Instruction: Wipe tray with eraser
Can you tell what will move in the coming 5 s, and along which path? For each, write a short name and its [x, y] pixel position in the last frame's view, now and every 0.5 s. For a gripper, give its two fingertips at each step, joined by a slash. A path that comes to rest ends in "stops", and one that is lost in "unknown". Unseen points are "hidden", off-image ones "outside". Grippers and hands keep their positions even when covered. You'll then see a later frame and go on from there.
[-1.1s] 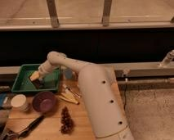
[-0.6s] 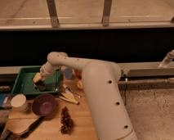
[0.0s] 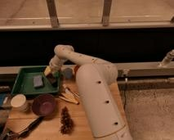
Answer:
black eraser: [52, 79] [50, 78] [49, 79] [51, 81] [52, 78] [50, 76] [46, 77] [46, 80] [49, 83] [49, 80] [50, 79]
robot's right gripper: [49, 74]/[50, 74] [47, 72]/[48, 72] [45, 73]/[46, 73] [49, 77]/[49, 77] [51, 72]/[51, 72] [49, 70]/[50, 70] [44, 71]/[45, 70] [42, 76]/[43, 76] [47, 78]/[48, 78] [47, 74]/[47, 74] [51, 73]/[52, 73]

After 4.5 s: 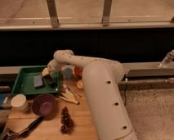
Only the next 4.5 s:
black eraser: [49, 80] [50, 79] [51, 77] [49, 79] [52, 81] [53, 79] [49, 76] [50, 80] [51, 82] [53, 77]
robot's right gripper: [47, 74]/[47, 74] [51, 73]/[52, 73] [48, 72]/[49, 71] [45, 73]/[46, 73] [50, 76]/[51, 76] [52, 73]/[52, 73] [46, 70]/[47, 70] [46, 75]/[47, 75] [48, 76]/[49, 76] [50, 71]/[51, 71]

